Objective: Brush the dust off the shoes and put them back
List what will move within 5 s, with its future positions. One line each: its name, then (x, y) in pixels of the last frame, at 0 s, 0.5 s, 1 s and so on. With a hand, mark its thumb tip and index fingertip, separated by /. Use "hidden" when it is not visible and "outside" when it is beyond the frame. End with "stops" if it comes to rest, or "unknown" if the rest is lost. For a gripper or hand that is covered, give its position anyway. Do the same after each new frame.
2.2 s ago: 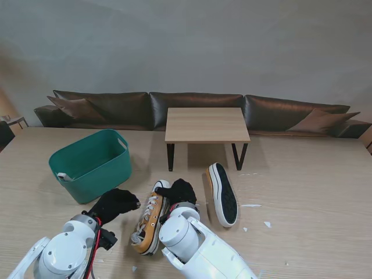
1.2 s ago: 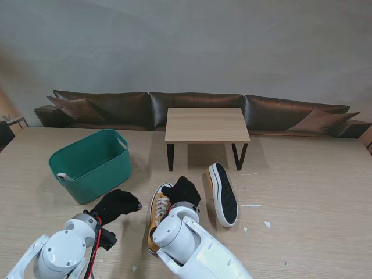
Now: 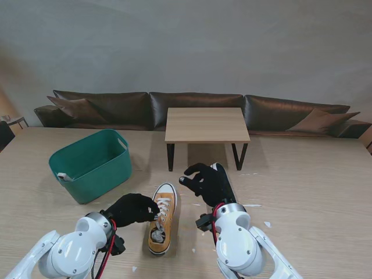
yellow canvas sneaker: (163, 219) (163, 219) (163, 219) (163, 219) (163, 218) (163, 215) (162, 211) (161, 206) (162, 197) (168, 177) (171, 158)
left black-gloved robot hand: (156, 217)/(159, 210) (151, 240)/(159, 234) (151, 250)/(161, 240) (153, 254)/(162, 239) (153, 255)/(162, 238) (150, 252)/(160, 235) (151, 243)/(158, 224) (152, 231)/(156, 211) (153, 221)/(159, 200) (156, 201)/(163, 180) (158, 182)/(165, 161)
right black-gloved robot hand: (180, 180)/(185, 173) (187, 182)/(192, 175) (189, 182)/(194, 177) (191, 181)/(197, 177) (192, 181)/(198, 178) (194, 181)/(198, 179) (195, 180)/(199, 179) (197, 179)/(200, 179) (197, 178)/(201, 178) stops

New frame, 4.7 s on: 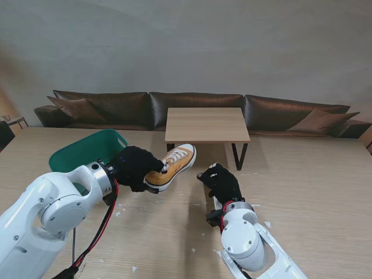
yellow canvas sneaker: (170, 168) (171, 150) (173, 139) (174, 130) (175, 127) (177, 124) (178, 123) stops
left black-gloved robot hand: (158, 192)/(165, 171) (159, 175)/(165, 154) (162, 161)/(167, 140) (165, 148)/(169, 129) (168, 145)/(171, 126) (171, 142)/(173, 124) (172, 141)/(174, 123) (170, 142)/(176, 127) (168, 142)/(175, 127) (168, 143)/(175, 123) (167, 140)/(176, 117)
right black-gloved robot hand: (198, 176)/(202, 177) (199, 176)/(202, 176) (201, 175)/(204, 175) (203, 173)/(206, 173) (203, 173)/(208, 171) (204, 173)/(209, 169) (205, 172)/(209, 167) (205, 169)/(210, 165) stops

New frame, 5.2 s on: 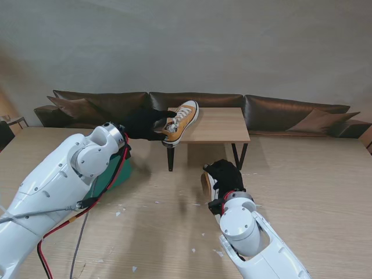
yellow canvas sneaker: (221, 195) (221, 195) (221, 195) (221, 195) (222, 194) (222, 191) (214, 190) (204, 189) (201, 189) (196, 193) (190, 198)
left black-gloved robot hand: (167, 138)/(176, 115) (165, 159)/(171, 137) (167, 182)/(169, 161) (167, 196)/(167, 177) (166, 202)/(165, 184) (167, 204)/(166, 187) (170, 198)/(170, 179) (175, 191)/(175, 168) (183, 187)/(188, 162) (185, 195)/(191, 174) (184, 204)/(185, 182)
right black-gloved robot hand: (204, 167)/(210, 164) (208, 168)/(215, 164) (212, 182)/(224, 172) (211, 201)/(229, 182) (209, 213)/(231, 188) (216, 211)/(231, 189) (214, 207)/(226, 185) (209, 202)/(219, 181) (205, 202)/(213, 181) (202, 203)/(208, 181) (198, 202)/(203, 182)

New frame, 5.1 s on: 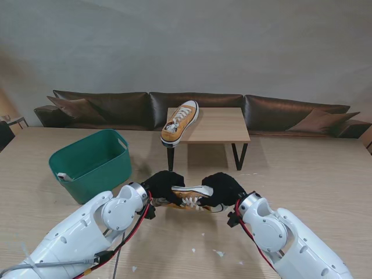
yellow canvas sneaker: (189, 198) (191, 198) (192, 194) (196, 179) (204, 165) (207, 167) (204, 174) (201, 177) (199, 182) (199, 190) (200, 198)
left black-gloved robot hand: (184, 205)/(184, 183) (185, 206)/(183, 187) (187, 202)/(181, 186) (190, 189)/(182, 174) (199, 176)/(190, 162) (202, 182)/(194, 164) (202, 189)/(192, 170) (200, 192)/(190, 173) (193, 189)/(189, 176) (186, 191)/(183, 179) (178, 193)/(176, 181)
right black-gloved robot hand: (198, 202)/(203, 182) (198, 184)/(196, 169) (209, 166)/(214, 154) (216, 174)/(223, 163) (207, 183)/(219, 170) (201, 178)/(219, 170) (196, 174)/(218, 170) (194, 176)/(216, 170) (193, 181)/(214, 174) (193, 187)/(211, 177) (192, 194)/(209, 181)

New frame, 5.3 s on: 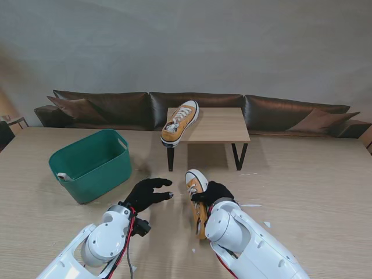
yellow canvas sneaker: (200, 203) (200, 203) (206, 201) (209, 202) stops
left black-gloved robot hand: (173, 195)/(172, 183) (173, 195)/(172, 185) (172, 195)/(171, 186) (172, 195)/(171, 186) (170, 196)/(170, 187) (169, 197)/(168, 187) (168, 197)/(167, 188) (166, 198)/(165, 189) (165, 199)/(163, 190) stops
right black-gloved robot hand: (192, 198)/(208, 184) (190, 196)/(207, 182) (195, 192)/(212, 177) (199, 187)/(217, 172) (207, 190)/(216, 174) (218, 200)/(218, 184) (231, 220)/(225, 202) (228, 232)/(220, 214) (225, 235)/(220, 219) (221, 234)/(216, 218) (216, 233)/(213, 216)

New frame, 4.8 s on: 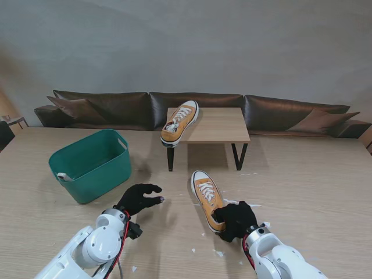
yellow canvas sneaker: (209, 202) (208, 198) (210, 201) (211, 199) (214, 196) (214, 187) (214, 171) (215, 149) (213, 135) (211, 131) (209, 127)
right black-gloved robot hand: (219, 234)/(214, 217) (212, 232)/(210, 214) (216, 231)/(213, 214) (215, 226)/(212, 208) (215, 218)/(213, 197) (214, 208)/(214, 184) (214, 192)/(216, 165) (211, 167)/(214, 142) (205, 154)/(206, 130) (198, 150)/(201, 128) (195, 146)/(196, 125)

